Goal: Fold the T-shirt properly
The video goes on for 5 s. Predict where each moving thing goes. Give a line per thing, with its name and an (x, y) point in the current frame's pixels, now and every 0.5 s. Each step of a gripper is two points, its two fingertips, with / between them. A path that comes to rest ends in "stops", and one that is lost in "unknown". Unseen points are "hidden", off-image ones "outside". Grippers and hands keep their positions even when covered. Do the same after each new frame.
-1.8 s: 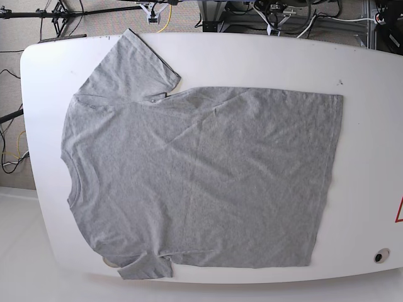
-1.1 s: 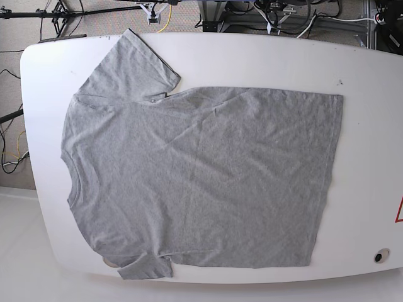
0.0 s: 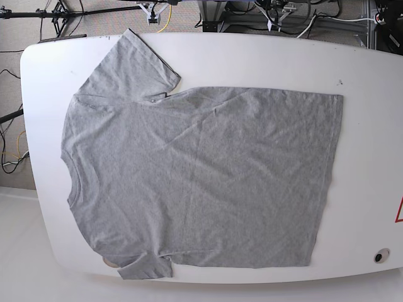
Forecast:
robot's left gripper: (267, 7)/(267, 7) (267, 6)/(267, 6) (267, 5)/(267, 5) (268, 6)/(268, 6) (268, 7)/(268, 7) (274, 0)/(274, 0) (271, 6)/(271, 6) (275, 1)/(275, 1) outside outside outside
robot's right gripper: outside outside outside (159, 1)/(158, 1) outside outside outside outside outside outside outside

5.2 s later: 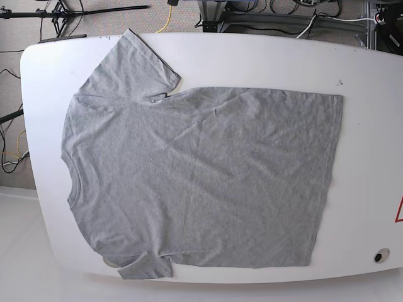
robot's left gripper: outside outside (301, 5)/(301, 5) (299, 14)/(299, 14) (309, 37)/(306, 36) (317, 60)/(313, 59) (326, 80)/(318, 78) (341, 93)/(333, 91) (346, 94)/(336, 92) (350, 97)/(330, 94) (348, 95)/(332, 92)
robot's right gripper: outside outside outside (117, 1)/(116, 1) (103, 32)/(103, 32) (103, 46)/(103, 46) (110, 56)/(103, 56) (123, 77)/(116, 76) (119, 87)/(110, 86) (108, 72)/(99, 68) (126, 76)/(118, 72)

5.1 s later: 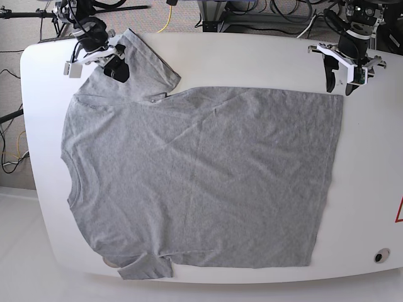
robot's right gripper: (126, 82)/(119, 78) (127, 77)/(121, 73) (133, 78)/(128, 73) (128, 78)/(122, 74) (127, 79)/(121, 75) (131, 80)/(125, 75) (123, 80)/(115, 74) (113, 78)/(105, 72) (114, 79)/(107, 73) (108, 79)/(100, 73) (115, 77)/(107, 72)

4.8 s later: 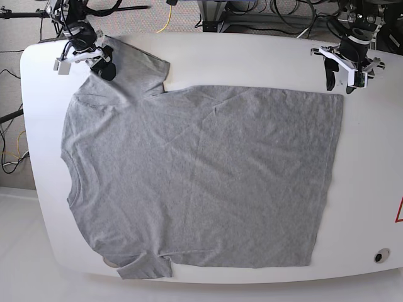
robot's left gripper: (348, 94)/(331, 91) (348, 93)/(332, 90) (351, 95)/(334, 92) (350, 95)/(334, 93) (349, 95)/(333, 92) (349, 94)/(333, 92) (349, 94)/(333, 92) (350, 93)/(334, 90) (357, 93)/(341, 91) stops
robot's right gripper: (112, 79)/(104, 73) (114, 76)/(105, 71) (114, 75)/(106, 70) (117, 70)/(107, 66) (116, 71)/(107, 66) (118, 71)/(109, 66) (119, 70)/(110, 65) (119, 69)/(110, 64) (119, 69)/(109, 64) (121, 67)/(112, 62) (123, 66)/(113, 61)

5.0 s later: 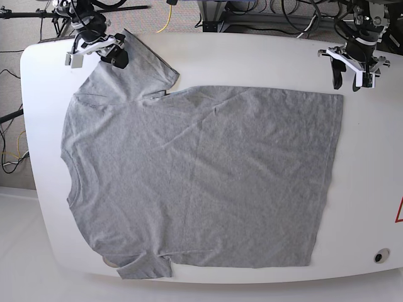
robot's left gripper: (354, 91)/(339, 89) (364, 88)/(348, 87) (359, 84)/(343, 83) (359, 85)/(344, 83) (353, 80)/(337, 78) (352, 80)/(337, 79) (361, 83)/(345, 82) (371, 89)/(354, 88) (363, 86)/(345, 85) (360, 88)/(344, 88) (360, 90)/(344, 89)
robot's right gripper: (123, 66)/(113, 61) (120, 67)/(111, 61) (120, 66)/(112, 61) (121, 66)/(112, 61) (117, 63)/(115, 62) (120, 66)/(114, 62) (122, 67)/(114, 63) (127, 63)/(119, 59) (129, 63)/(121, 59) (127, 64)/(123, 61) (127, 62)/(125, 61)

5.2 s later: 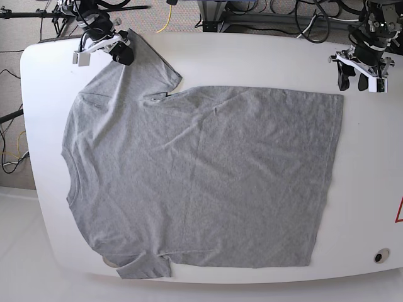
robot's left gripper: (360, 91)/(344, 91) (361, 99)/(344, 99) (356, 94)/(336, 93) (358, 92)/(338, 91) (359, 99)/(340, 98) (355, 88)/(333, 87) (355, 98)/(334, 99) (349, 96)/(328, 97) (351, 97)/(329, 98) (341, 99)/(320, 100) (340, 100)/(325, 101)

